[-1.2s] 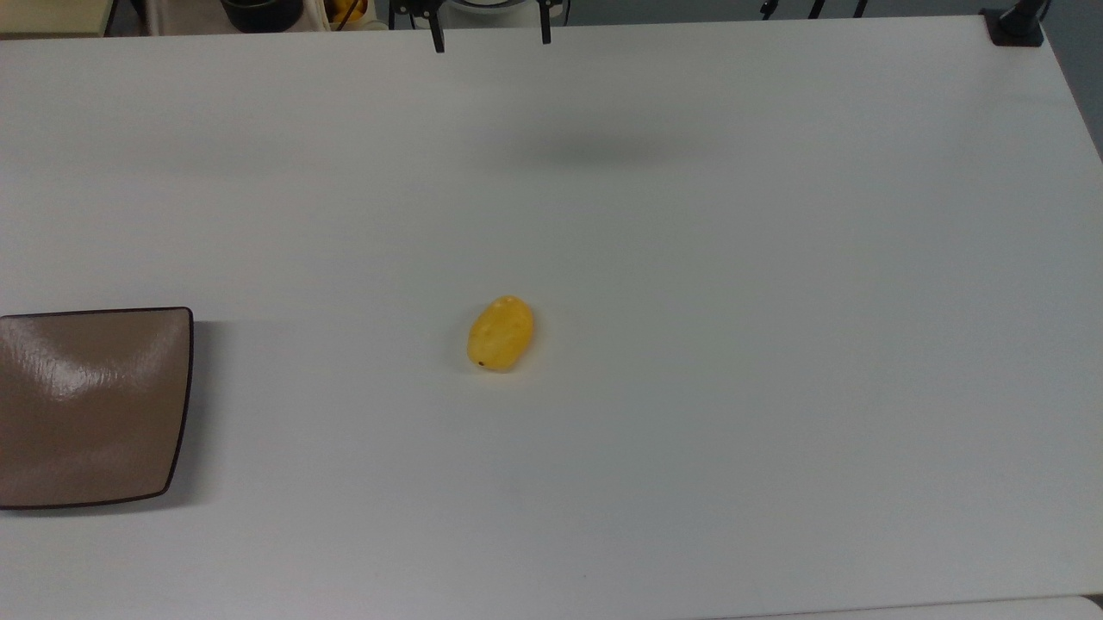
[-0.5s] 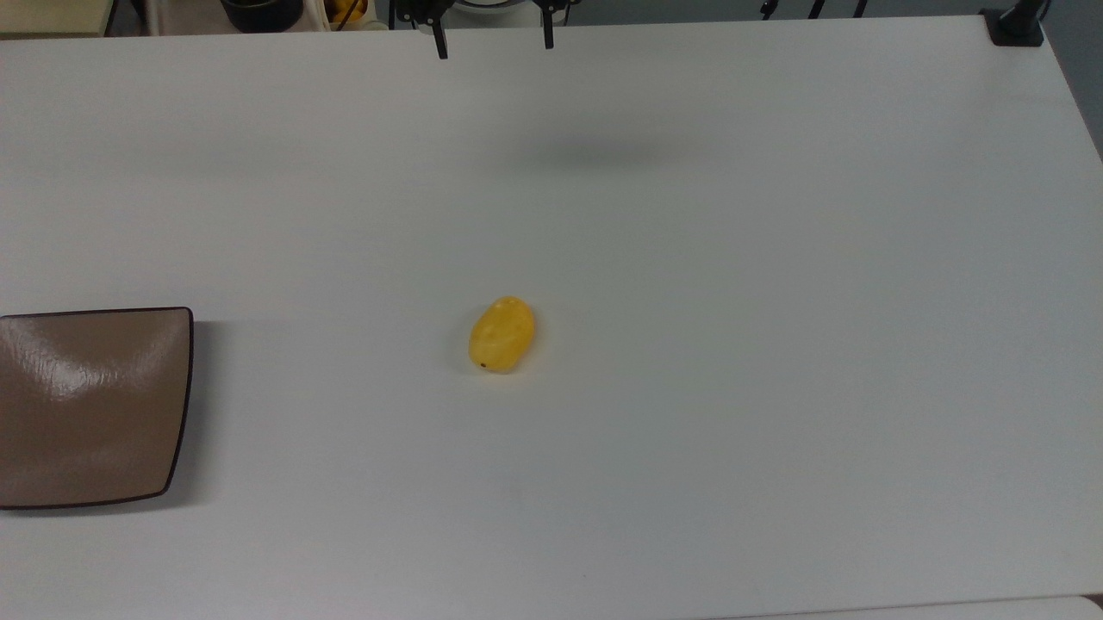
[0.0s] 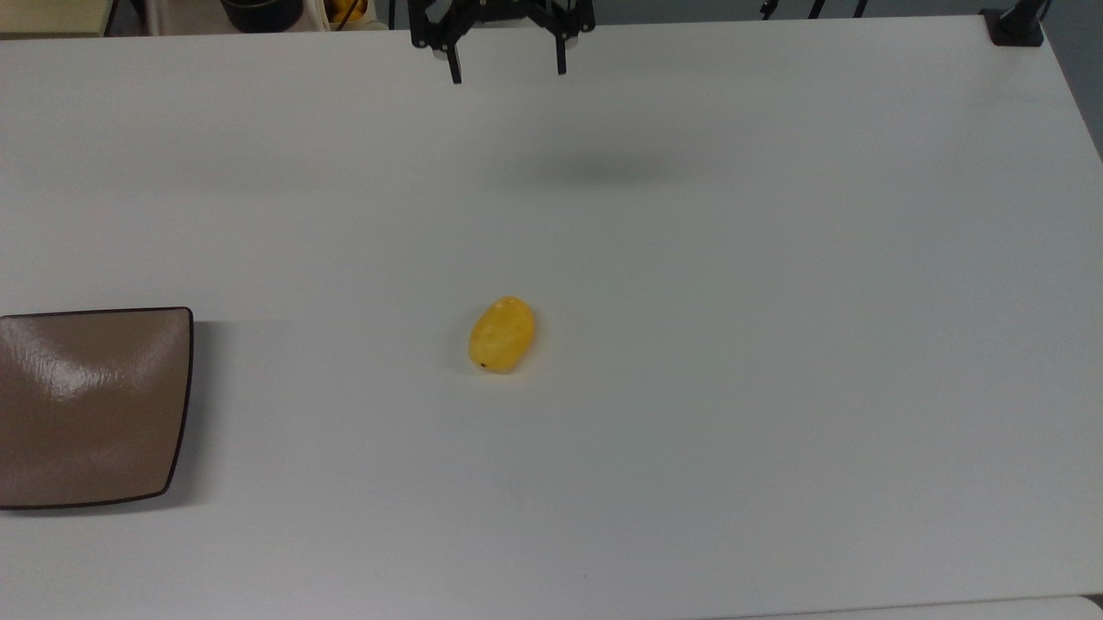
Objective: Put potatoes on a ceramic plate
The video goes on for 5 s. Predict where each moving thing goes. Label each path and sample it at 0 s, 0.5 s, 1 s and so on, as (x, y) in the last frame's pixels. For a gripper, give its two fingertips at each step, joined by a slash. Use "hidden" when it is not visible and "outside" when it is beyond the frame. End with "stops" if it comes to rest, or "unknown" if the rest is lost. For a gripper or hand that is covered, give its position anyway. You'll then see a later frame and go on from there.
yellow potato: (503, 334) (503, 334) (503, 334) (503, 334) (503, 334) (503, 334) (498, 334) (489, 335) (480, 328) (458, 244) (396, 170)
gripper: (461, 77)/(555, 69) (478, 149)/(570, 159) (485, 211)/(567, 241) (482, 256)/(555, 292) (469, 288)/(539, 325) (465, 313)/(531, 349) (464, 319)/(528, 354) (472, 334)/(515, 357) (464, 333)/(508, 356) (435, 243)/(491, 260) (379, 135)/(444, 133)

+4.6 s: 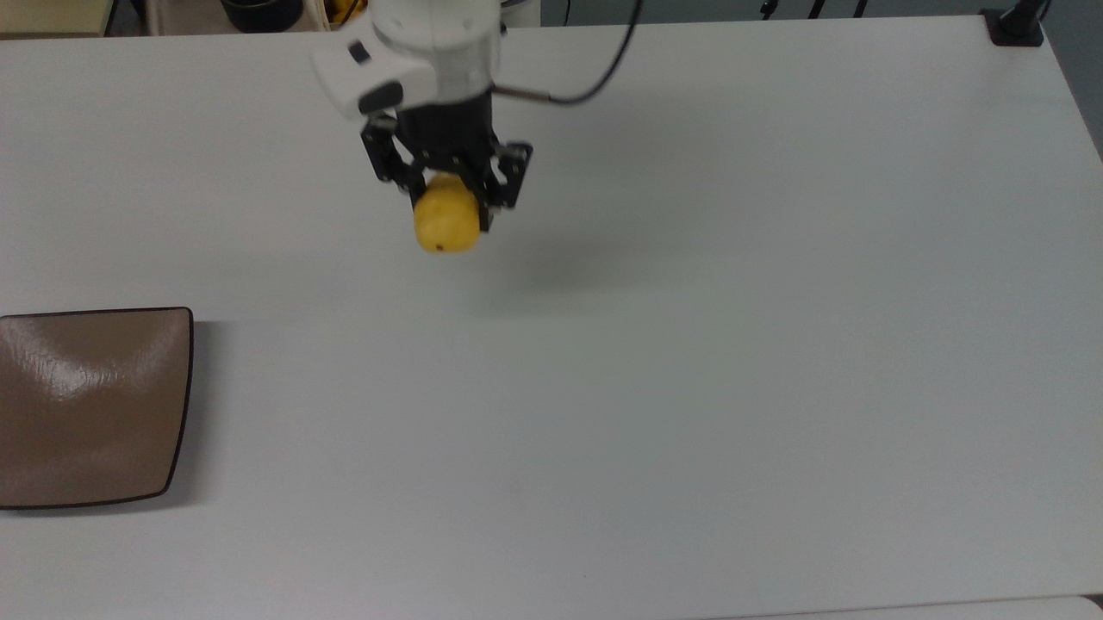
yellow potato: (446, 212) (384, 159) (313, 138) (220, 196) (125, 276) (82, 335) (85, 378) (96, 396) (91, 406) stops
gripper: (424, 214)/(482, 227) (360, 132)/(425, 127) (298, 143)/(361, 127) (207, 209)/(270, 198) (87, 285)/(155, 286) (49, 344)/(115, 350) (58, 387)/(120, 395) (49, 387)/(136, 398) (18, 376)/(115, 390) (20, 279)/(126, 290) (135, 102)/(238, 101)

